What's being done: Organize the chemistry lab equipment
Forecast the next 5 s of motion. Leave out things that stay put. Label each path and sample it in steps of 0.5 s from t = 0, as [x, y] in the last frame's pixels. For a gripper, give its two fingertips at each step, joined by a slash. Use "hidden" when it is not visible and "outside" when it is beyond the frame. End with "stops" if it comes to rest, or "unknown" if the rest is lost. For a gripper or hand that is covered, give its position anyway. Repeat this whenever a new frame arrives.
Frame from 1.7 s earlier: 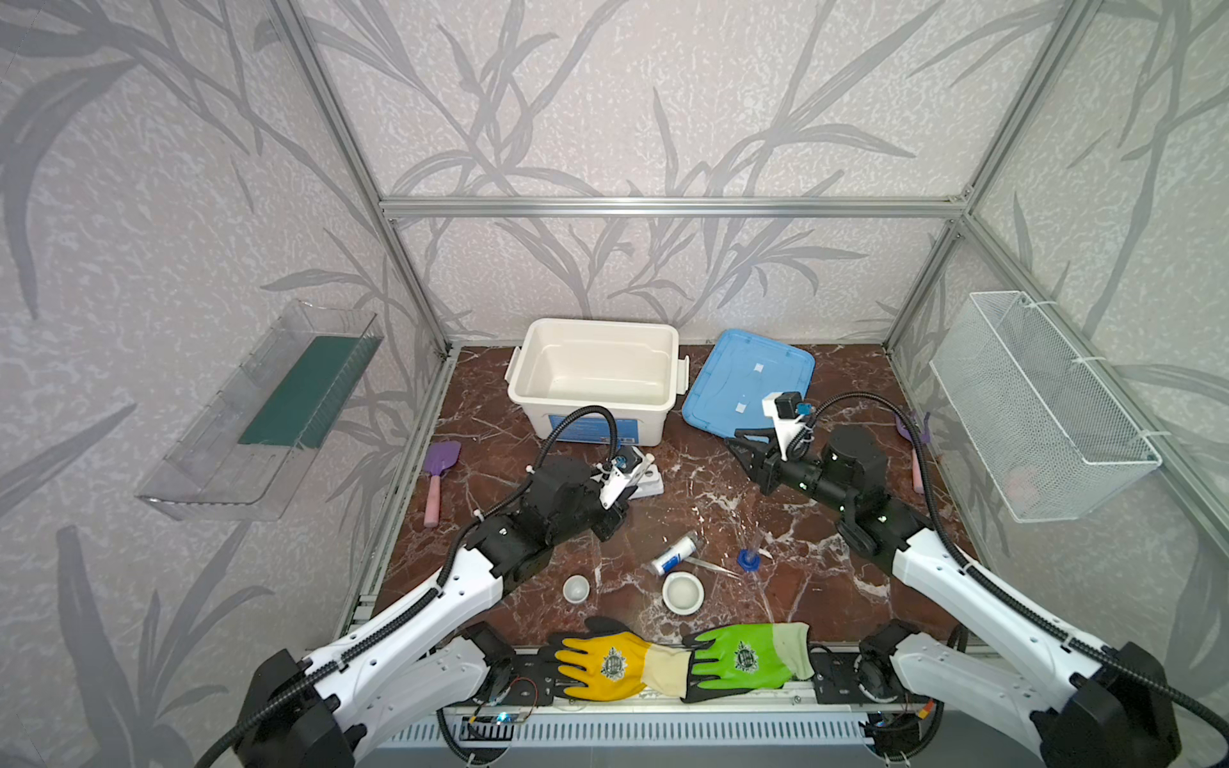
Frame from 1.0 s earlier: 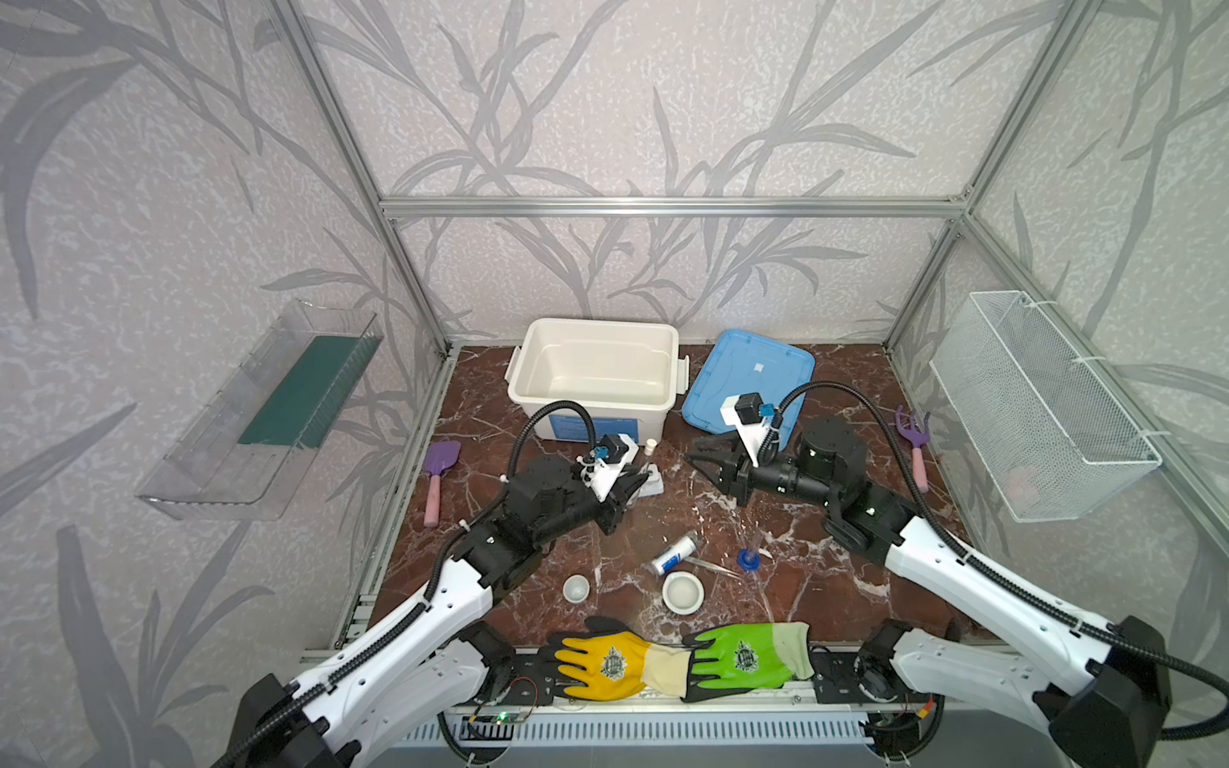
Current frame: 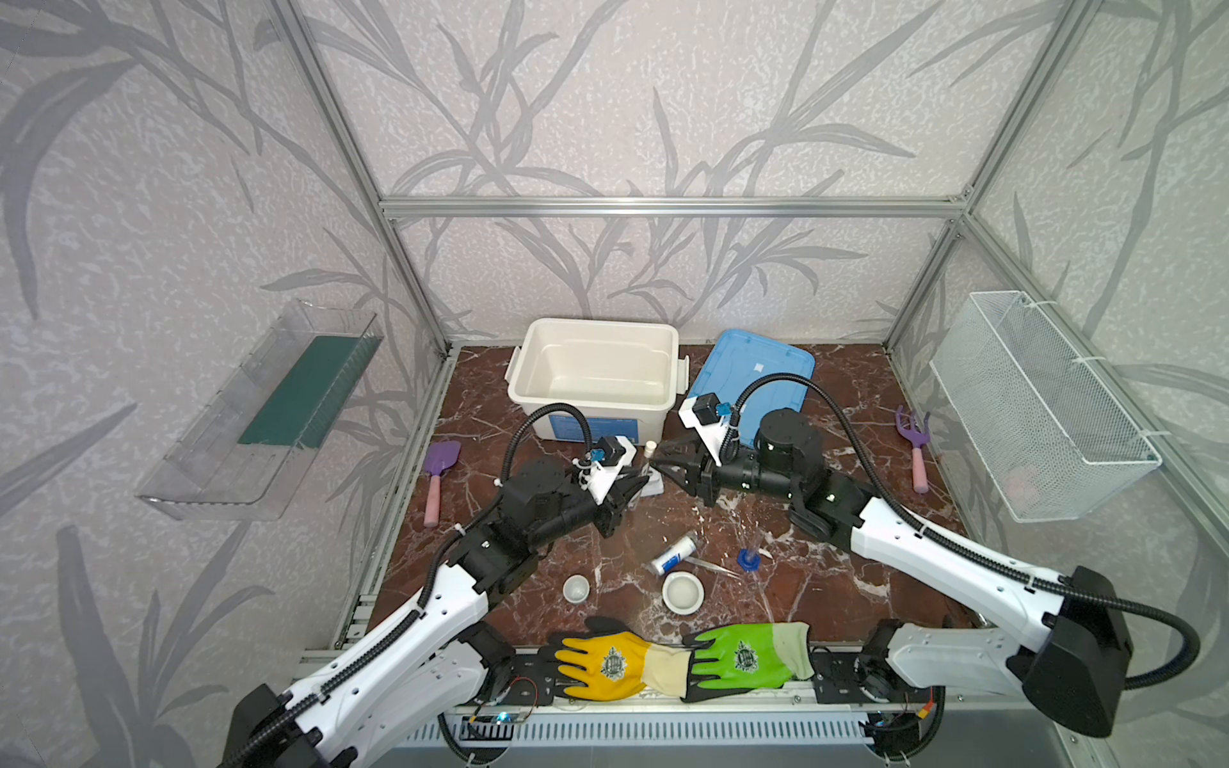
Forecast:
robot's left gripper: [642, 472]/[647, 478] [644, 474]/[649, 481] [639, 468]/[654, 488] [613, 453]/[646, 486] [553, 449]/[598, 471] [540, 458]/[586, 475] stops
robot's right gripper: [650, 463]/[656, 450] [637, 460]/[642, 449] [637, 460]/[639, 453] [643, 441]/[647, 434] [637, 430]/[642, 424] [630, 429]/[636, 423] [628, 430]/[634, 424] [628, 434]/[634, 429] [627, 437]/[633, 433] stops

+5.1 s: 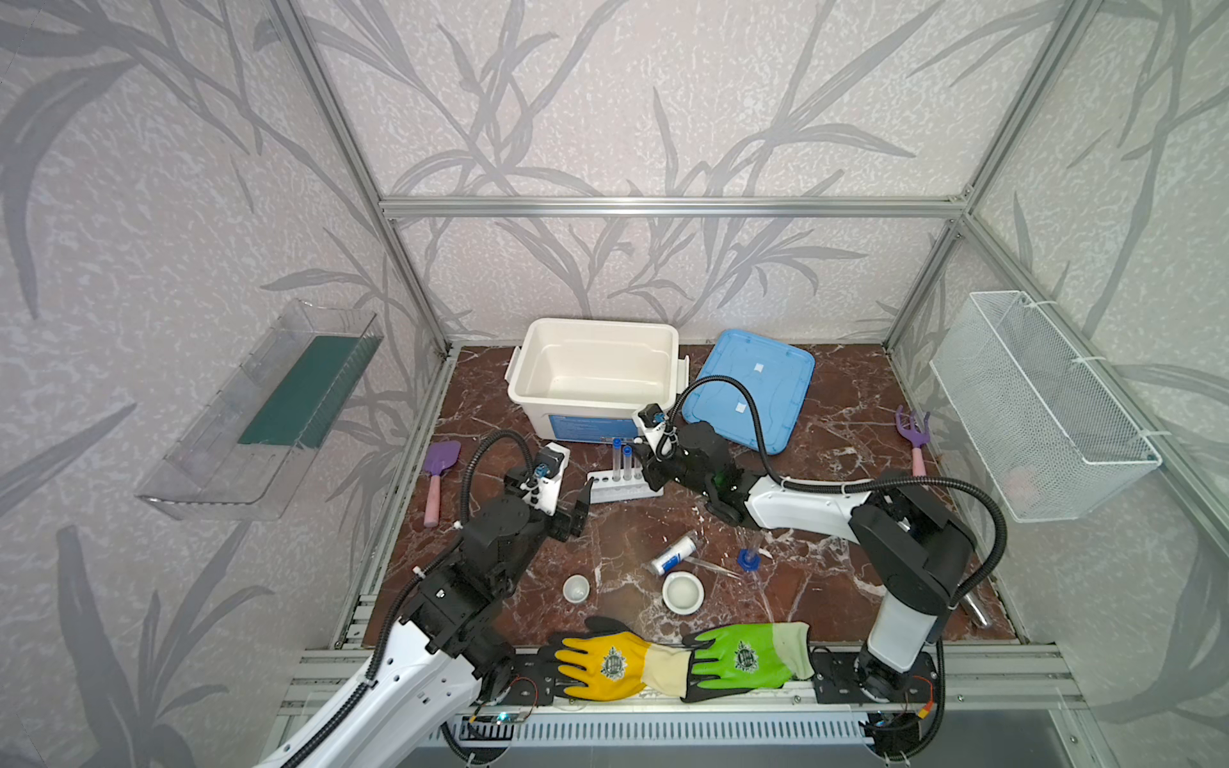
robot's left gripper: [545, 460]/[591, 479] [547, 460]/[592, 480] [567, 473]/[608, 499] [577, 497]/[610, 531] [594, 506]/[622, 542] [676, 505]/[697, 549] [740, 513]/[761, 556] [755, 517]/[774, 554] [760, 525]/[772, 552] stops
robot's right gripper: [628, 446]/[634, 440] [627, 444]/[639, 434] [645, 424]/[659, 412] [687, 442]/[702, 429] [730, 473]/[750, 459] [784, 465]/[809, 461] [791, 461]/[815, 457] stops

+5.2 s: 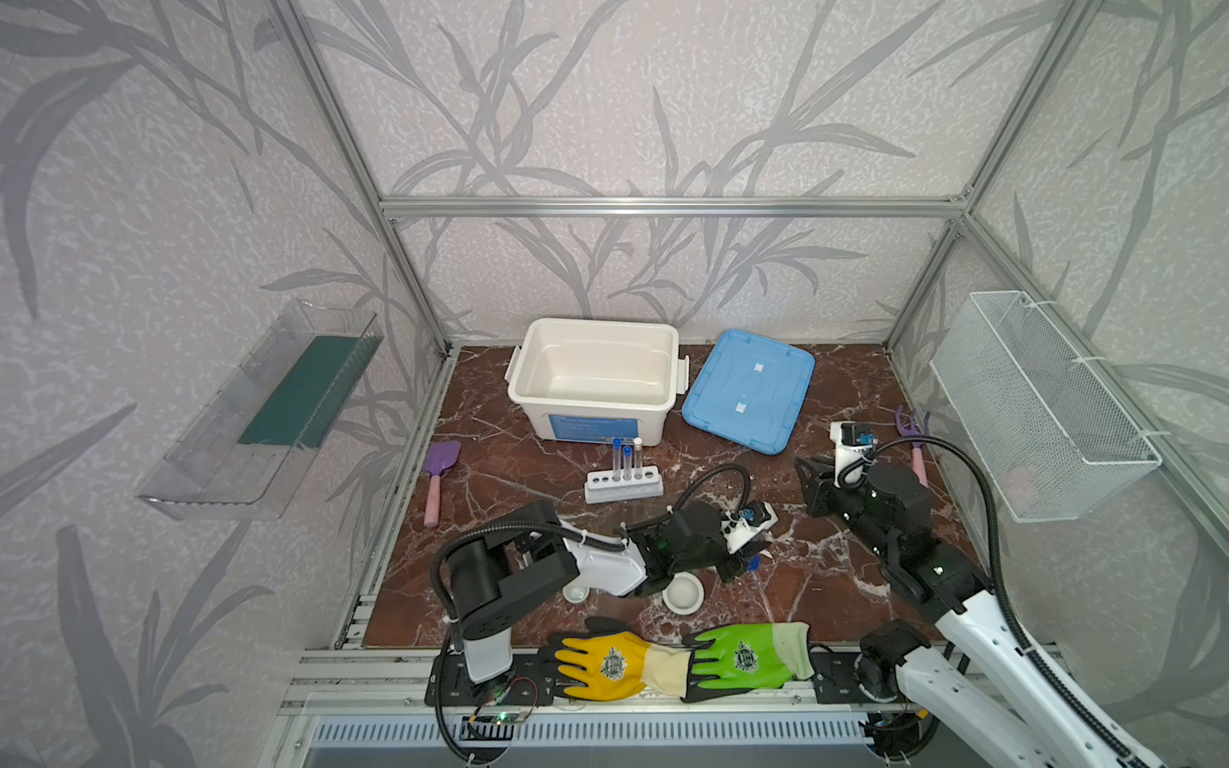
clear graduated cylinder with blue base: [741, 543] [741, 543] [738, 538] [731, 489] [685, 413] hidden hidden hidden hidden hidden hidden
robot's left gripper: [762, 532]/[769, 545] [760, 536]/[765, 545] [757, 534]/[761, 542] [746, 472]/[752, 481] [701, 399]/[708, 406] [596, 329]/[606, 332] [568, 333]/[577, 335] [560, 326]/[568, 327] [567, 336]/[575, 337] [559, 334]/[567, 334] [558, 330]/[565, 331]

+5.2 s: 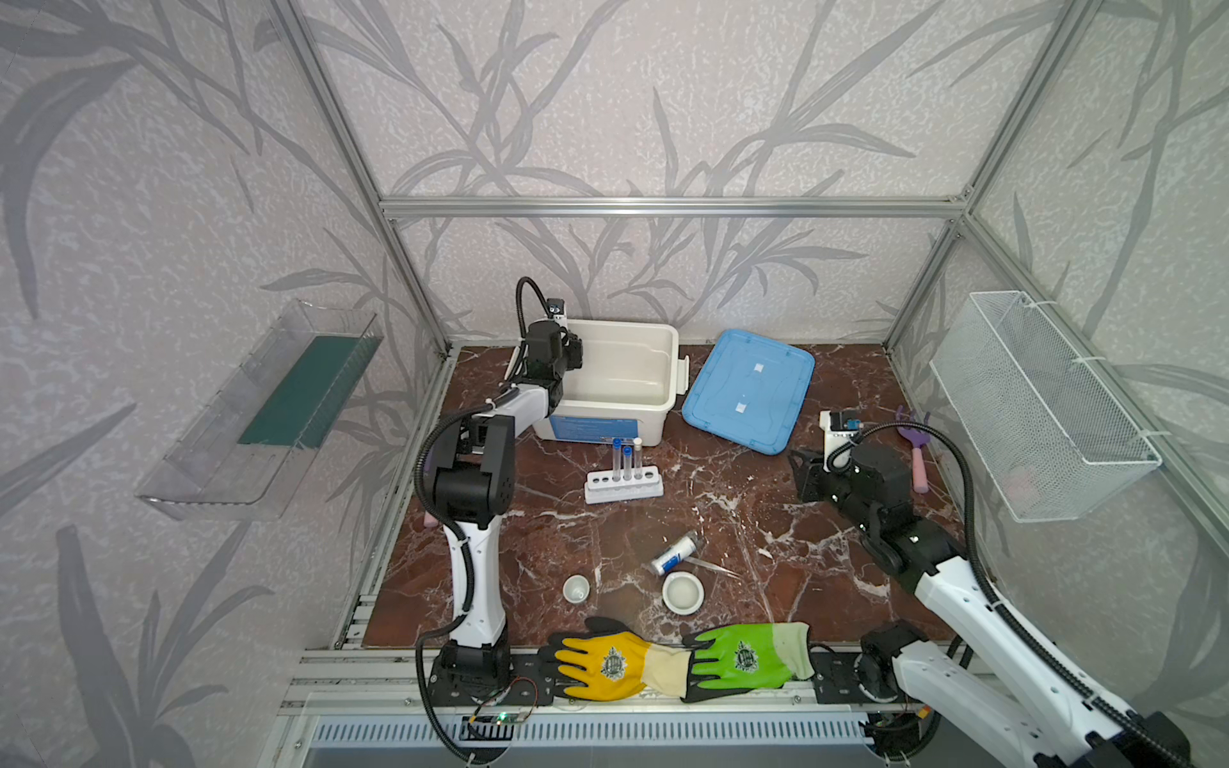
robot's left gripper: [559, 332]/[567, 332] [564, 336]/[572, 337] [566, 351]/[574, 352] [558, 347]/[579, 351] [548, 327]/[581, 331] [545, 299]/[581, 305] [543, 291]/[586, 303] [556, 406]/[594, 422] [547, 503]/[571, 527] [561, 547]/[574, 572] [564, 565]/[572, 583]
robot's right gripper: [789, 452]/[802, 451] [790, 451]/[803, 451] [793, 450]/[806, 450] [793, 450]/[806, 450] [791, 451]/[804, 451] [789, 452]/[803, 451] [774, 452]/[795, 448] [740, 477]/[762, 465] [734, 469]/[755, 458] stops

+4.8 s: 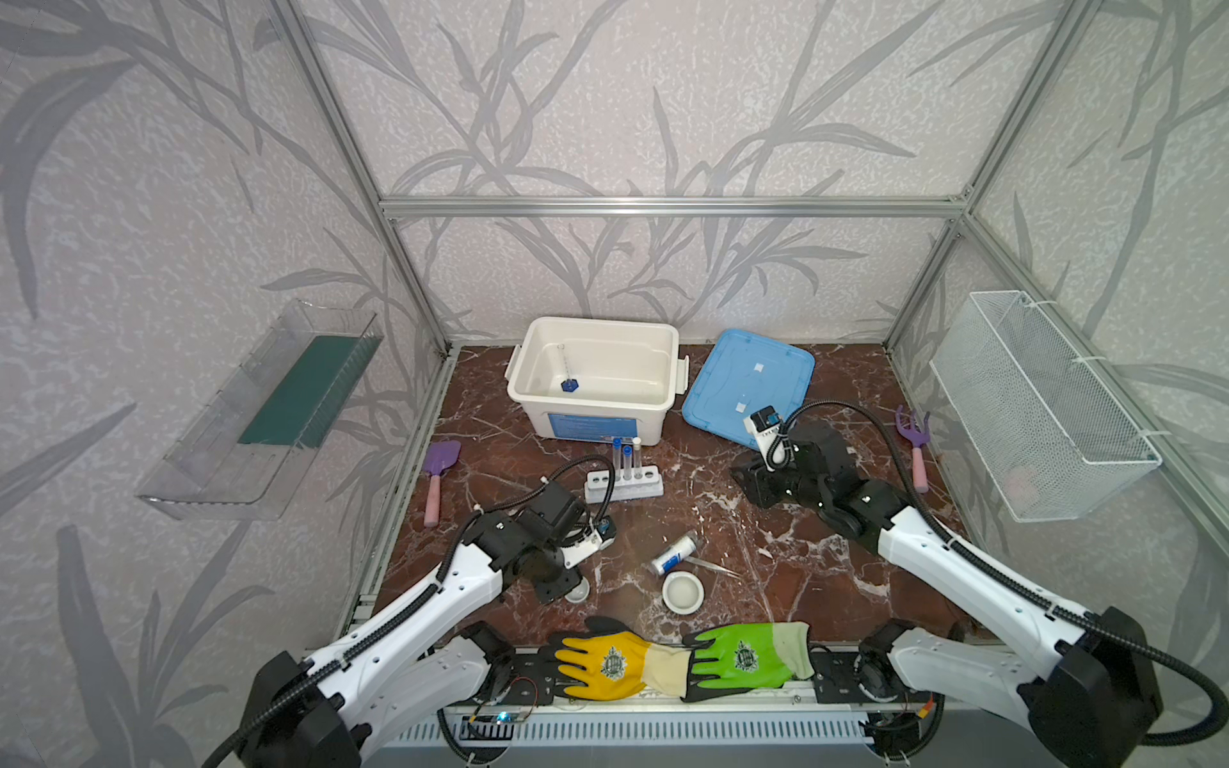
robot's left gripper: [563, 564]/[572, 584] [566, 567]/[573, 582] [567, 573]/[571, 585] [567, 574]/[571, 586] [570, 574]/[573, 584] [570, 577]/[573, 585] [571, 579]/[572, 582] [577, 553]/[578, 555] [584, 445]/[586, 447] [597, 345]/[598, 346] [571, 352]/[572, 352]

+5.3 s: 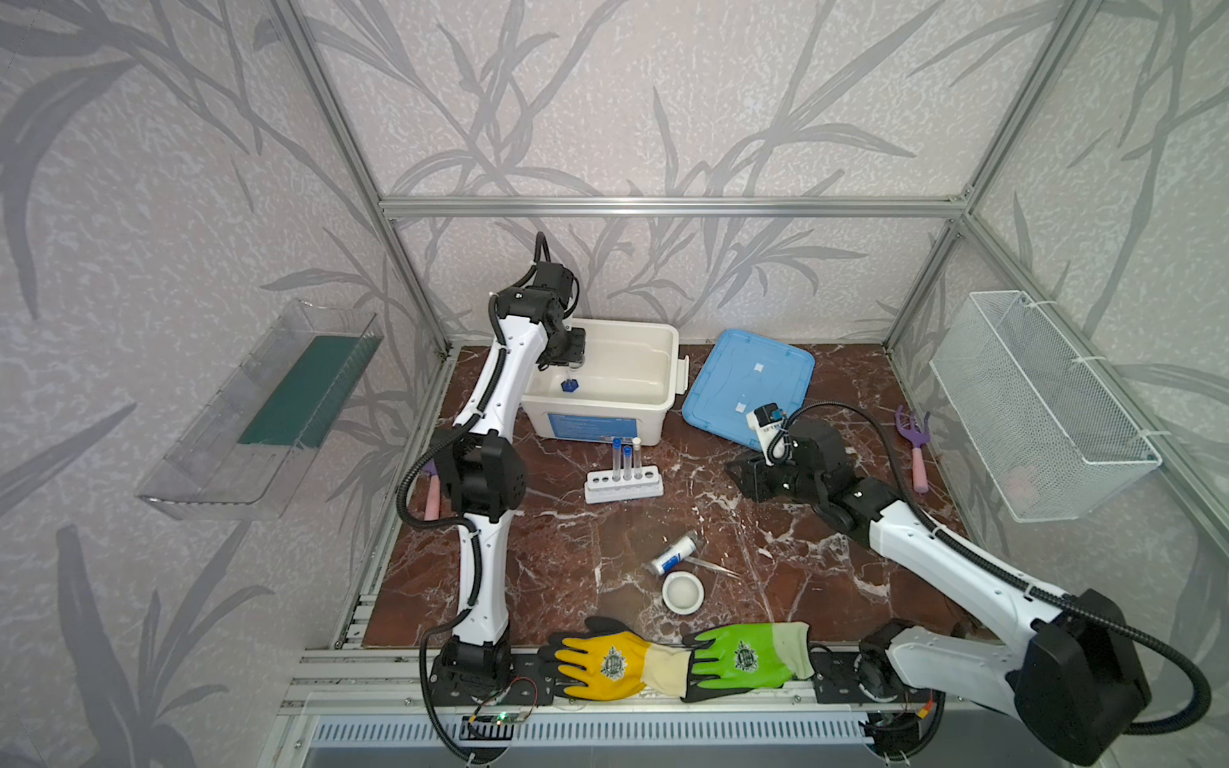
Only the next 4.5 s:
small white crucible: [572, 361] [561, 372] [568, 386] hidden hidden hidden [561, 388] stops
robot's left gripper: [563, 358]/[564, 358] [550, 376]/[551, 375] [561, 391]/[562, 391] [561, 393]/[562, 393] [560, 390]/[561, 390] [557, 383]/[566, 383] [554, 360]/[570, 360] [551, 324]/[569, 324] [551, 348]/[572, 352] [542, 422]/[563, 425]
robot's right gripper: [725, 467]/[744, 461] [721, 466]/[740, 460] [716, 464]/[734, 459] [713, 463]/[731, 459] [714, 463]/[732, 459] [713, 465]/[731, 460] [712, 460]/[729, 456] [710, 454]/[729, 449] [709, 485]/[732, 474] [679, 526]/[717, 515]

